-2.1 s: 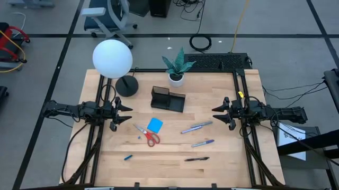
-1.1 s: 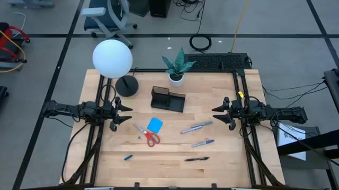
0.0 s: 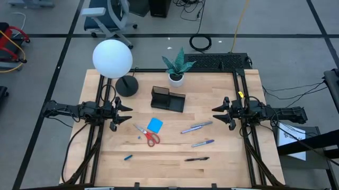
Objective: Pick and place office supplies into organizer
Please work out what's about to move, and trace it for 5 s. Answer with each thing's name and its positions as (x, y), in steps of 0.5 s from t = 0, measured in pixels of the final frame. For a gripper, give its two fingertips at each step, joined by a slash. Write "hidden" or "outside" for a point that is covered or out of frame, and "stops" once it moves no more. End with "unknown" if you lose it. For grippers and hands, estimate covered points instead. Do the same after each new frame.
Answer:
robot's right gripper: (212, 117)/(211, 112) (215, 114)/(213, 108) (217, 109)/(216, 104) (219, 107)/(217, 102) (218, 111)/(217, 104) (202, 104)/(203, 97) (201, 109)/(202, 102) (210, 127)/(210, 121) (211, 141)/(209, 134) (211, 144)/(209, 138) (210, 144)/(209, 139)

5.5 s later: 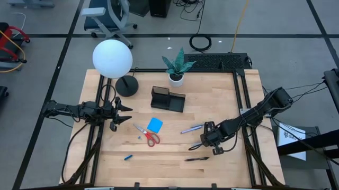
marker with purple cap: (203, 143) (203, 143) (200, 143) (187, 136) (174, 125) (172, 117) (174, 115) stops
robot's left gripper: (133, 110)/(132, 117) (133, 110)/(132, 117) (133, 110)/(132, 117) (133, 110)/(132, 117) (133, 110)/(132, 117) (129, 105)/(129, 113) (127, 103)/(126, 110) (127, 103)/(125, 110) (125, 96)/(124, 103) (123, 93)/(123, 100) (147, 99)/(148, 108)
robot's right gripper: (210, 142)/(210, 141) (210, 142)/(209, 141) (204, 144)/(203, 143) (186, 136)/(185, 135) (172, 125)/(172, 123) (169, 117)/(169, 115) (173, 114)/(173, 113) (173, 115)/(173, 114) (173, 114)/(173, 113) stops

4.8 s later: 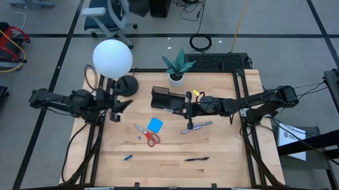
marker with purple cap: (174, 112) (176, 114) (178, 115) (180, 117) (179, 117) (179, 117) (178, 117) (176, 116) (175, 115) stops
robot's left gripper: (135, 92)/(135, 101) (155, 101)/(156, 111) (165, 103)/(166, 112) (170, 107)/(170, 116) (171, 110)/(170, 119) (180, 113)/(180, 122) (184, 113)/(184, 121) (184, 117)/(184, 118) (181, 114)/(181, 116) (179, 110)/(179, 111) (180, 108)/(180, 109)
robot's right gripper: (172, 112)/(172, 111) (178, 114)/(178, 112) (179, 118)/(179, 116) (179, 118)/(179, 116) (179, 118)/(179, 116) (179, 118)/(179, 116) (180, 118)/(179, 117) (180, 119)/(179, 116) (183, 118)/(183, 115) (186, 124)/(185, 122) (188, 127)/(186, 125)

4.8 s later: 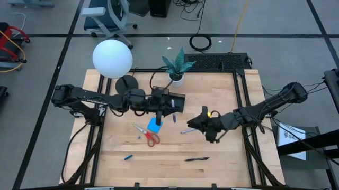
marker with purple cap: (174, 111) (176, 116) (178, 121) (180, 124) (180, 124) (182, 121) (185, 114) (185, 108) (183, 100) (178, 94) (172, 91)
robot's left gripper: (180, 107)/(180, 109) (182, 114)/(182, 115) (186, 120)/(186, 121) (187, 121)/(187, 122) (187, 121)/(187, 123) (187, 115)/(187, 120) (181, 107)/(181, 113) (169, 100)/(170, 106) (158, 95)/(158, 100) stops
robot's right gripper: (188, 125)/(187, 123) (185, 126)/(183, 125) (179, 129)/(177, 130) (177, 132)/(177, 132) (177, 131)/(177, 131) (179, 126)/(179, 126) (181, 122)/(180, 121) (183, 111)/(183, 110) (184, 99)/(184, 98) (175, 86)/(175, 85) (167, 84)/(167, 83)

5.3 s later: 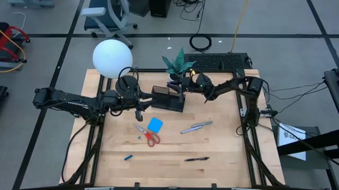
gray marker: (202, 125) (202, 125) (202, 125) (202, 125) (202, 125) (202, 125) (202, 124) (201, 124) (201, 123) (200, 122) (198, 119)
robot's right gripper: (167, 84)/(167, 83) (167, 85)/(167, 83) (167, 87)/(167, 83) (174, 98)/(173, 94) (189, 115)/(189, 111) (201, 119)/(201, 115) (210, 124)/(209, 120) (208, 124)/(208, 121) (209, 123)/(208, 122) (205, 121)/(205, 121) (201, 116)/(201, 115)

